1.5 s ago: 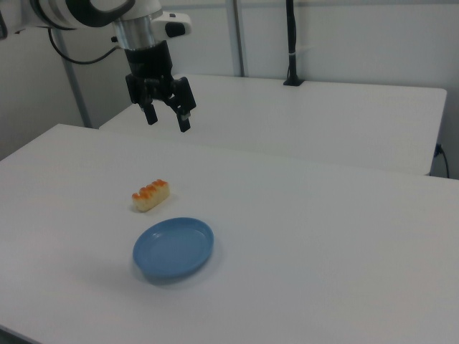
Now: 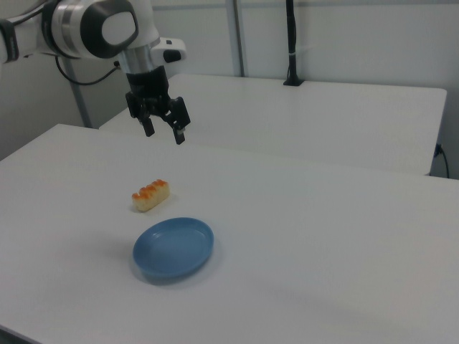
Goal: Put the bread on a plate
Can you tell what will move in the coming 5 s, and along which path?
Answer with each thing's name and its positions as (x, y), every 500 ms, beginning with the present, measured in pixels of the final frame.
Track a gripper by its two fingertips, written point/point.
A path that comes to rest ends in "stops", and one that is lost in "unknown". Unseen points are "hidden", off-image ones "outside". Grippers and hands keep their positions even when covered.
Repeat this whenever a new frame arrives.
bread roll with orange top: (151, 196) (151, 196) (151, 196) (151, 196) (151, 196) (151, 196) (151, 196) (150, 180) (147, 156) (138, 126) (139, 132)
gripper: (181, 143)/(154, 136) (171, 159)/(145, 150) (156, 175)/(133, 167) (155, 189)/(133, 181) (158, 194)/(138, 187) (161, 199)/(141, 192) (159, 205)/(143, 200) (159, 197)/(148, 193) (155, 167)/(144, 163) (144, 135)/(131, 133) (147, 129)/(132, 128)

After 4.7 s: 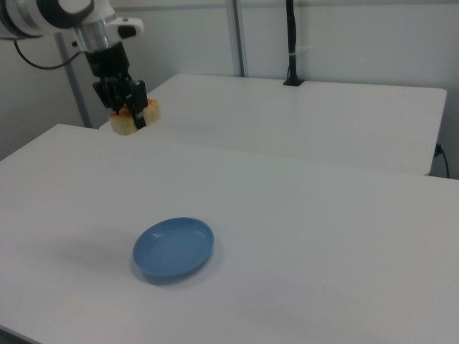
bread roll with orange top: (135, 117) (141, 139) (147, 161) (157, 189) (167, 218) (174, 240) stops
gripper: (143, 127)/(129, 125) (147, 134)/(132, 132) (156, 167)/(141, 164) (163, 206)/(149, 202) (178, 240)/(165, 236) (183, 249)/(167, 244) (184, 237)/(163, 231) (175, 156)/(150, 152) (179, 135)/(152, 132) (177, 127)/(149, 124) (177, 124)/(149, 121)

